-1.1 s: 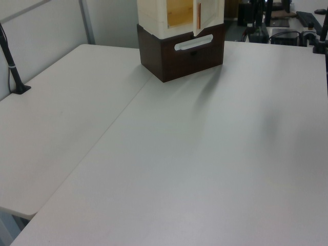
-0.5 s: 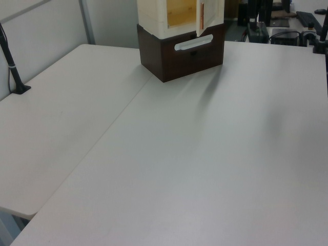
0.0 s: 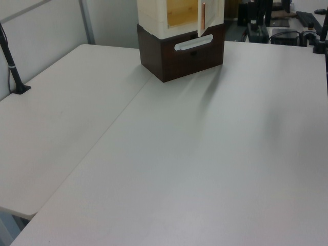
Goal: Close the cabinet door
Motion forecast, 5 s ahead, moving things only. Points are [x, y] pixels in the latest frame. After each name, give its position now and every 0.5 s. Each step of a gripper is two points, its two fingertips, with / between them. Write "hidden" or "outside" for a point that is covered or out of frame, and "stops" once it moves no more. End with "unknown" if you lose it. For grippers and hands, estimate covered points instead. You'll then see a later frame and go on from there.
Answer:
cream cabinet door with copper handle: [209, 9] [210, 9] [210, 9] [209, 8] [202, 7] [198, 6] [196, 5] [195, 4] stops
gripper: [260, 24]/[254, 29] [244, 24]/[242, 25] [221, 20]/[220, 21] [208, 18]/[207, 18] [194, 17]/[193, 17] [185, 12]/[183, 13] [181, 6]/[178, 6] [182, 2]/[180, 3] outside [193, 1]/[191, 2] [192, 2]/[189, 3]

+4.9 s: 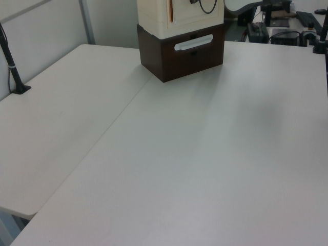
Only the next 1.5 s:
gripper: [193, 1]/[190, 2] [187, 21]/[185, 22] [214, 36]/[212, 37] [257, 28]/[252, 32]

